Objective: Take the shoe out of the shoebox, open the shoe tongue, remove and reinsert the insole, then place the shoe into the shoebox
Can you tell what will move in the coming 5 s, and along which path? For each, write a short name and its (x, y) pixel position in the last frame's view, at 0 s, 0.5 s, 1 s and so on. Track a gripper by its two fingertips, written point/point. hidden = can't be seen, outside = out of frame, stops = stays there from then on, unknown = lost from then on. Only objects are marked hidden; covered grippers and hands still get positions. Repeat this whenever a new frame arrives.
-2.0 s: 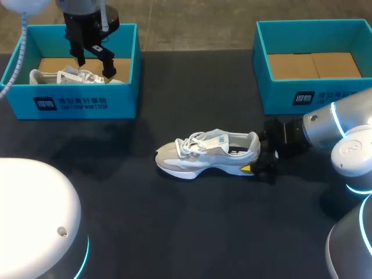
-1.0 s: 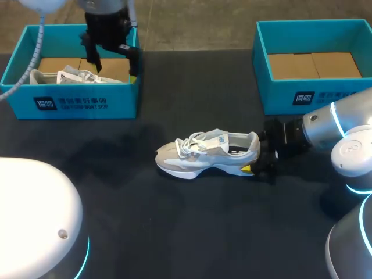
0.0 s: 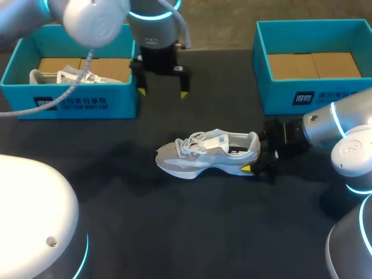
robot's left gripper: (147, 92)/(179, 94) (177, 109)/(208, 115) (191, 120)/(223, 125) (197, 126)/(228, 132) (195, 130)/(227, 135) (203, 133)/(233, 139) (206, 138)/(235, 145) (203, 141)/(231, 150) (194, 138)/(222, 145) (194, 136)/(212, 139) (193, 137)/(195, 137)

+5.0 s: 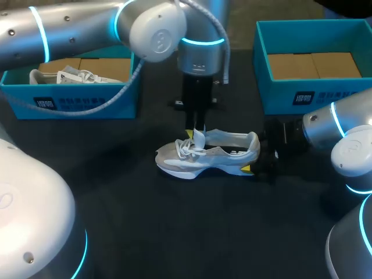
robot's left gripper: (193, 137)/(195, 137) (172, 138)/(174, 138) (158, 157)/(166, 156) (146, 159)/(175, 156) (153, 137)/(182, 139) (161, 122)/(182, 131) (180, 117)/(182, 120) (184, 118)/(184, 118) (209, 112)/(209, 112) (227, 132)/(227, 132) (229, 135)/(229, 135)

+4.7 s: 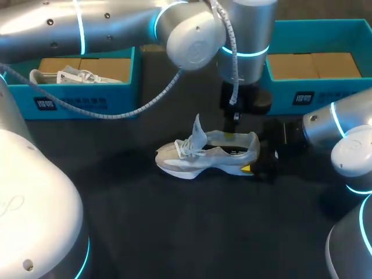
blue and black insole: (209, 158) (209, 158) (209, 158) (209, 158) (209, 158) (209, 158) (209, 158) (209, 157) (210, 152) (211, 148) (216, 144)
robot's left gripper: (228, 135)/(228, 135) (229, 135)/(229, 135) (232, 146)/(232, 146) (229, 153)/(229, 153) (228, 157)/(227, 161) (227, 155)/(225, 164) (227, 155)/(225, 163) (225, 157)/(225, 158) (222, 151)/(222, 151) (218, 141)/(218, 141) (223, 131)/(223, 131)

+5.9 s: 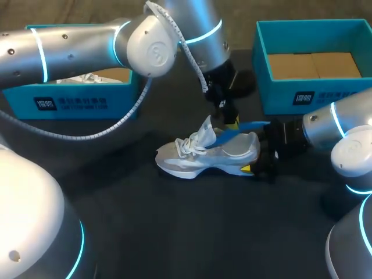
blue and black insole: (224, 139) (226, 142) (227, 144) (227, 144) (227, 144) (230, 140) (233, 135) (241, 127) (252, 114) (254, 102) (255, 94)
robot's left gripper: (235, 127)/(235, 128) (237, 126)/(235, 133) (239, 126)/(237, 135) (242, 129)/(243, 139) (242, 127)/(244, 138) (245, 127)/(247, 135) (250, 131)/(250, 132) (256, 118)/(256, 120) (268, 105)/(268, 106) (269, 91)/(268, 92) (267, 87)/(266, 88)

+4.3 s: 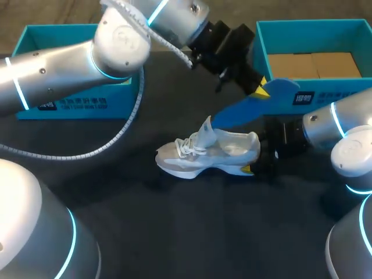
blue and black insole: (254, 105) (255, 98) (255, 89) (256, 80) (257, 84) (258, 92) (257, 95) (261, 95) (261, 106) (251, 115) (247, 114)
robot's left gripper: (268, 95)/(267, 96) (265, 87)/(264, 88) (267, 85)/(266, 86) (267, 61)/(267, 62) (265, 61)/(265, 61) (266, 66)/(266, 66) (264, 69)/(264, 69) (269, 62)/(269, 62) (265, 70)/(265, 70) (254, 83)/(254, 83) (250, 82)/(250, 82)

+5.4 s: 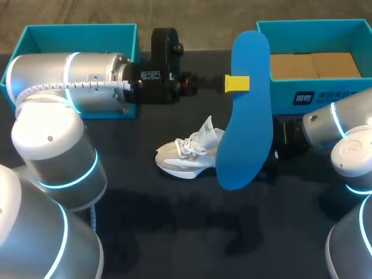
robot's right gripper: (242, 170)/(242, 149) (242, 170)/(242, 149) (242, 171)/(242, 148) (245, 169)/(245, 146) (248, 162)/(250, 139) (248, 158)/(251, 134) (243, 154)/(246, 130) (241, 152)/(244, 128) (240, 153)/(241, 129) (241, 153)/(242, 129) (236, 144)/(237, 120)

